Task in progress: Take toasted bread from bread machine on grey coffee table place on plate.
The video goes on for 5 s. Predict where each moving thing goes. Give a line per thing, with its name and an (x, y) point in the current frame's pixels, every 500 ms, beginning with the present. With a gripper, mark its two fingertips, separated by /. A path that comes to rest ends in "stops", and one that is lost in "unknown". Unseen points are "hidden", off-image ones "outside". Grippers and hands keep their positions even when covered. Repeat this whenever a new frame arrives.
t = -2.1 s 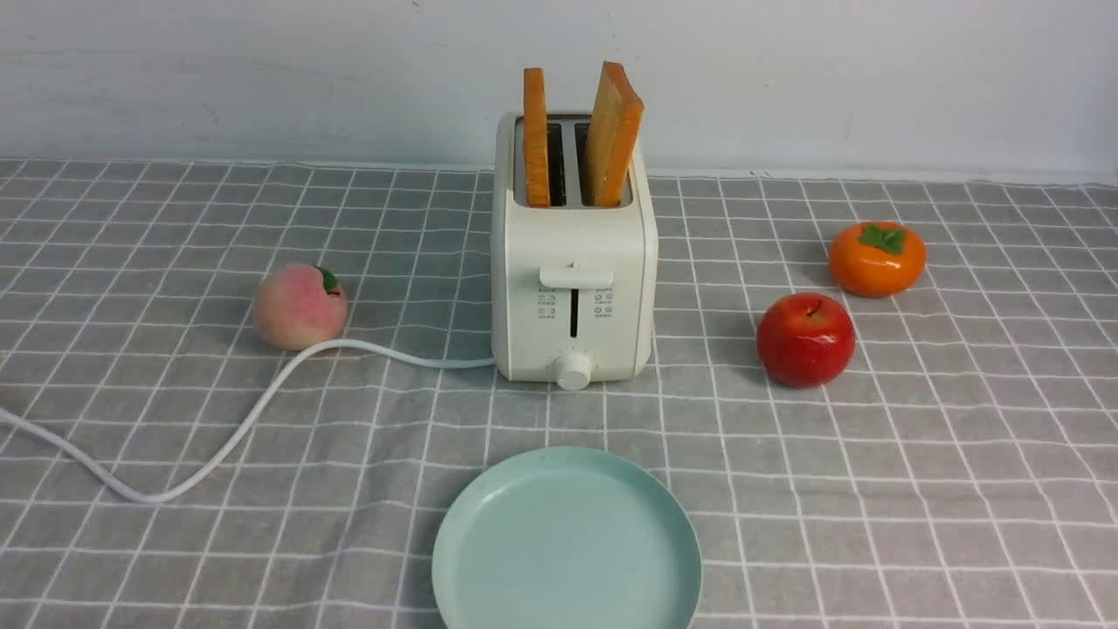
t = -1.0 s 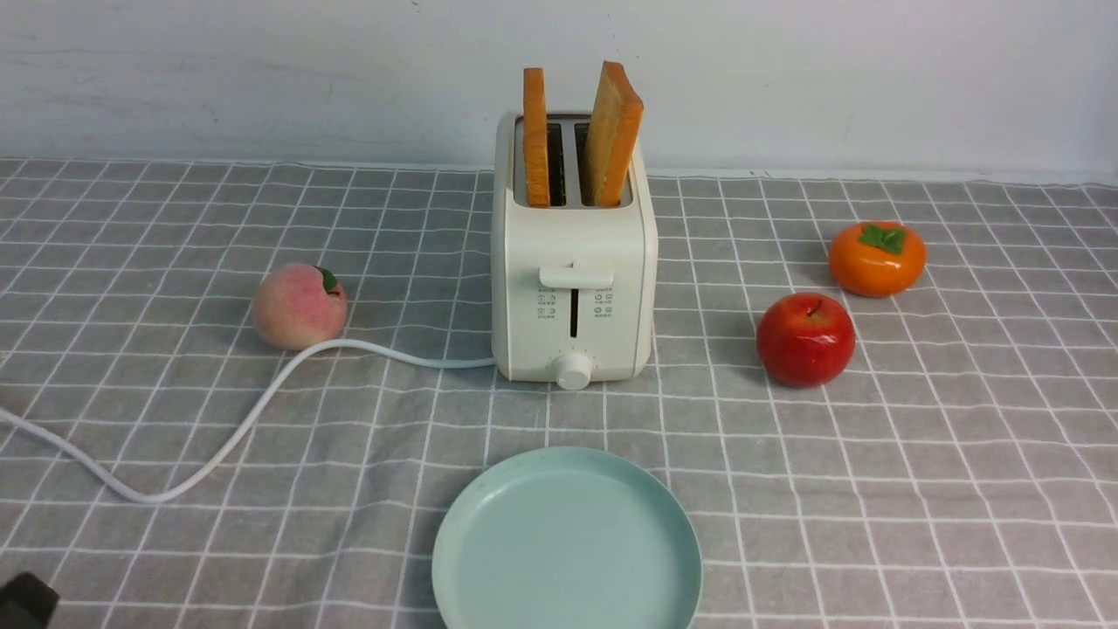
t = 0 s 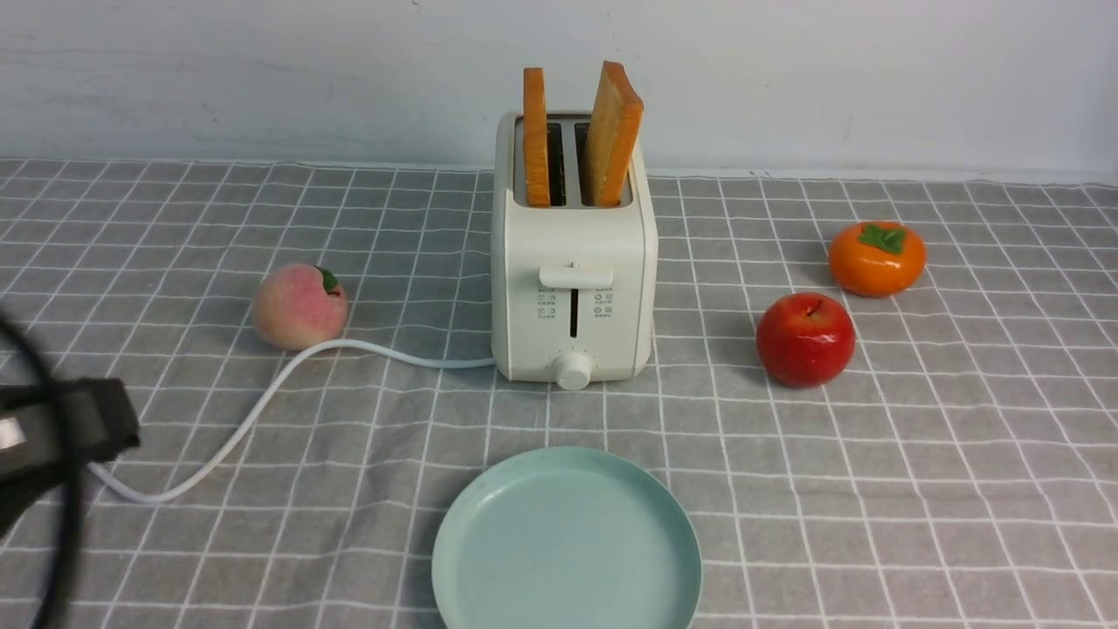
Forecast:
toast slice: (536, 152) (536, 152) (536, 152) (538, 149) (533, 110) (553, 254) (581, 489) (567, 536) (557, 554) stops
toast slice: (610, 147) (610, 147) (610, 147) (610, 147) (610, 147) (610, 147) (610, 147) (610, 147) (610, 147) (615, 130) (632, 81)
robot's left gripper: (101, 404)/(101, 404) (305, 269)/(305, 269) (488, 135)/(510, 132) (515, 150)/(574, 142) (492, 4)/(506, 1) (549, 343)/(562, 341) (539, 477)/(550, 472) (438, 539)/(484, 540) (155, 446)/(155, 446) outside outside
robot's right gripper: outside outside outside outside outside outside outside outside (900, 238)/(920, 244) (621, 110)/(679, 124) (627, 91)/(640, 93)

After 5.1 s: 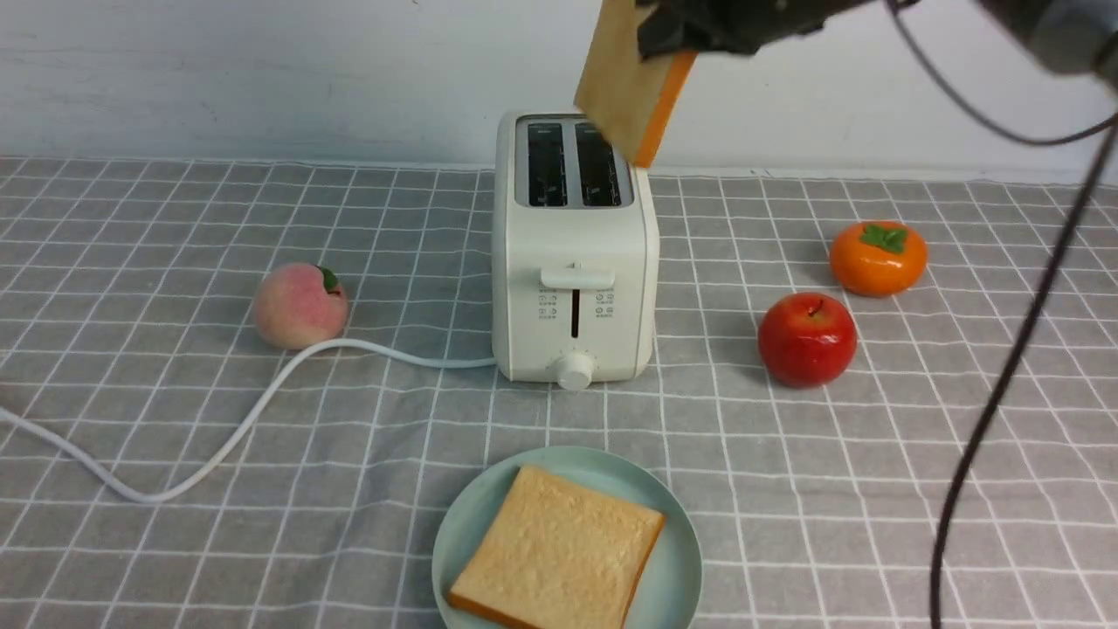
toast slice: (636, 72) (698, 137) (615, 456) (601, 526) stops
robot's right gripper: (651, 27)/(666, 29) (760, 17)/(776, 19) (627, 445)/(637, 448) (583, 496)/(621, 484) (693, 353)/(725, 331) outside outside outside outside outside outside

